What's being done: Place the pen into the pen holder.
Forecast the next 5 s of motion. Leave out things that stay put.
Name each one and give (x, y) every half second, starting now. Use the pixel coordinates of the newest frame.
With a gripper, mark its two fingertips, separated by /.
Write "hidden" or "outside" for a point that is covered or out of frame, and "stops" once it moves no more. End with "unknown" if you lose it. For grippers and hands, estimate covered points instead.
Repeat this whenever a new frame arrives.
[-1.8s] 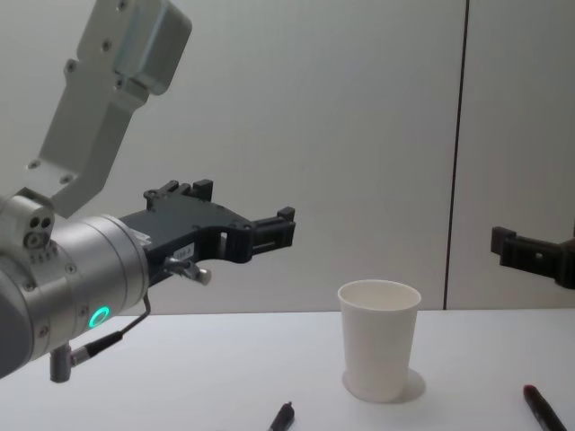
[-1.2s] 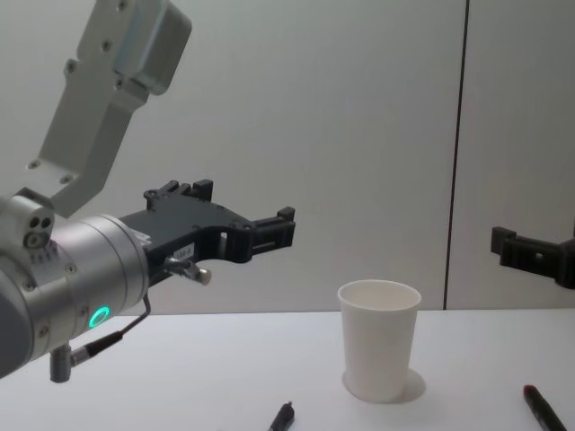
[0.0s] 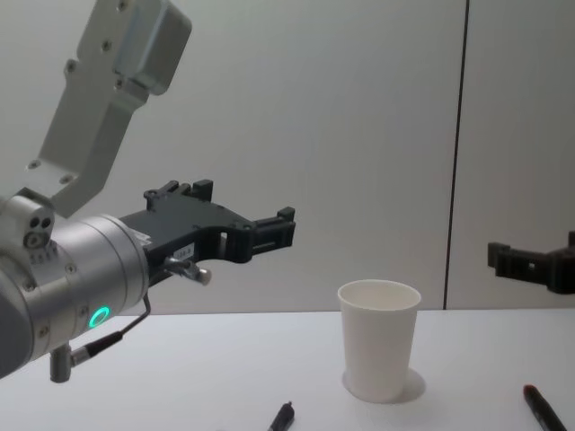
black marker with red ends: (550, 418) (550, 418) (550, 418) (550, 418) (550, 418) (550, 418) (550, 418) (550, 418) (550, 419) (541, 391) (525, 345)
right gripper: (493, 253)/(573, 240) (496, 277)/(572, 261) (503, 306)/(573, 295) (510, 336)/(573, 328) (517, 365)/(573, 362) (508, 375)/(573, 374) (505, 385)/(572, 384) (513, 395)/(566, 393) (520, 402)/(551, 398) (512, 371)/(531, 367) (495, 316)/(512, 311)

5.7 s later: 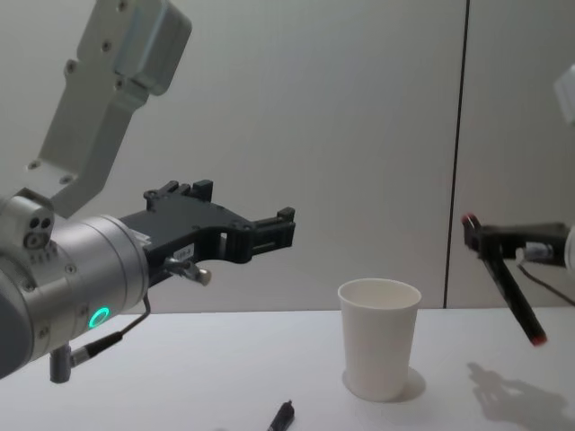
black marker with red ends: (504, 279) (467, 220) (412, 181) (379, 187) (371, 207) (372, 228) (375, 249) (375, 278) (374, 295) (371, 306) (367, 316)
right gripper: (470, 240)/(486, 234) (438, 178)/(456, 171) (390, 139)/(408, 133) (358, 145)/(376, 138) (349, 166)/(367, 159) (350, 186)/(368, 179) (347, 200)/(374, 191) (338, 209)/(387, 195) (352, 207)/(410, 192) (382, 197)/(441, 184) (411, 188)/(473, 177)

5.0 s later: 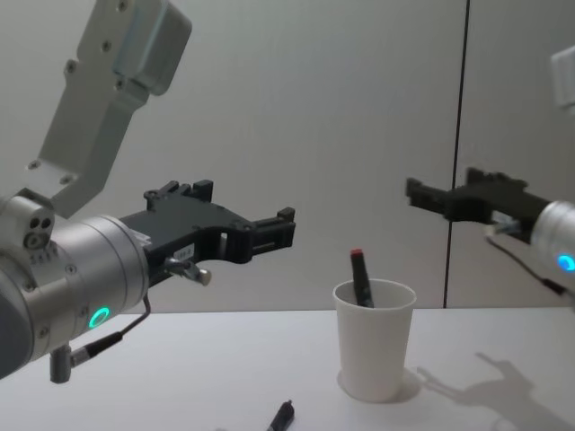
left gripper: (206, 188)/(288, 216) (206, 188)/(288, 216) (206, 188)/(288, 216) (205, 193)/(287, 222) (195, 221)/(278, 248) (187, 271)/(269, 294) (194, 323)/(274, 347) (201, 375)/(279, 399) (206, 402)/(282, 427) (211, 414)/(286, 429) (217, 425)/(291, 429)
right gripper: (411, 188)/(473, 177) (475, 212)/(539, 198) (521, 242)/(573, 226) (540, 260)/(573, 244) (546, 265)/(573, 250) stops

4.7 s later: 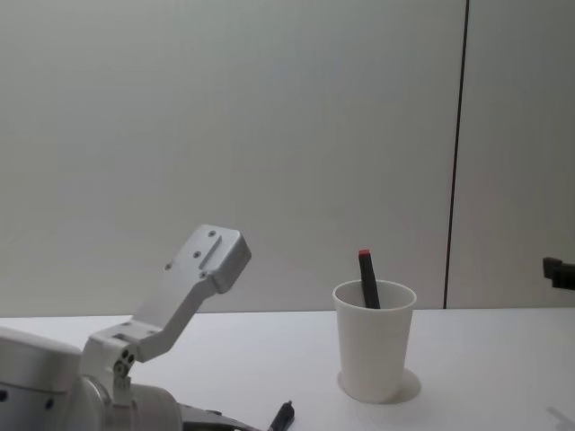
black and clear ballpoint pen: (276, 427) (276, 427) (276, 427) (279, 429) (273, 429) (260, 428) (243, 388) (255, 327) (297, 276) (354, 247) (405, 241)
left gripper: (215, 419)/(288, 429) (219, 429)/(293, 429) (221, 429)/(292, 429) (235, 429)/(275, 429) (241, 429)/(259, 429) (234, 429)/(250, 429) (222, 395)/(237, 402) (230, 336)/(245, 343) (267, 287)/(282, 295) (319, 261)/(334, 269) (365, 256)/(380, 266)

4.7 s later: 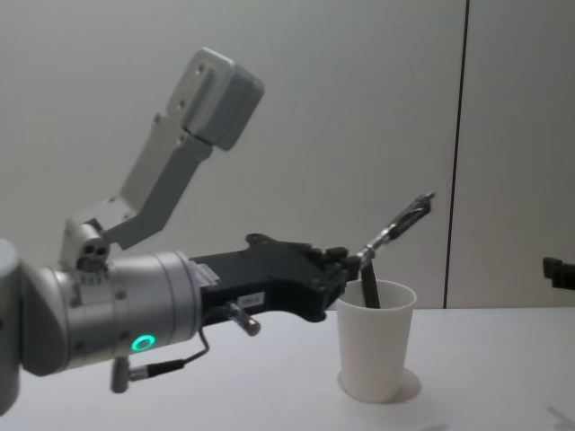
black and clear ballpoint pen: (377, 242) (423, 241) (450, 240) (456, 240) (460, 240) stops
left gripper: (341, 256)/(356, 265) (381, 257)/(396, 267) (405, 258)/(420, 268) (410, 258)/(425, 269) (414, 259)/(428, 269) stops
right gripper: (549, 268)/(573, 252) (549, 268)/(573, 252) (549, 268)/(573, 252) (552, 263)/(573, 252) (560, 260)/(573, 255) (570, 260)/(573, 260) outside (558, 231)/(571, 264) (515, 218)/(548, 254) (482, 212)/(519, 254) (462, 210)/(497, 256)

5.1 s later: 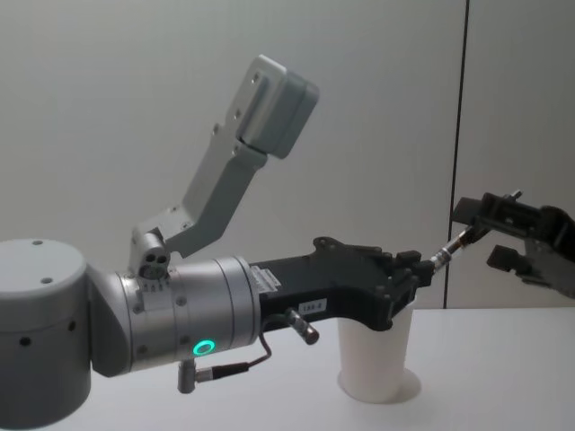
black and clear ballpoint pen: (461, 240) (461, 236) (460, 233) (460, 229) (463, 226) (471, 209) (457, 185) (427, 192) (403, 222) (386, 267) (385, 328)
left gripper: (415, 259)/(429, 269) (413, 257)/(435, 273) (410, 254)/(440, 276) (408, 252)/(446, 279) (395, 246)/(459, 290) stops
right gripper: (458, 210)/(493, 257) (463, 203)/(488, 240) (468, 196)/(483, 224) (473, 189)/(478, 207) (475, 184)/(481, 200) (482, 164)/(488, 177) (466, 140)/(473, 150) (431, 150)/(443, 156) (403, 182)/(416, 185) (381, 210)/(402, 211) (366, 222)/(411, 224)

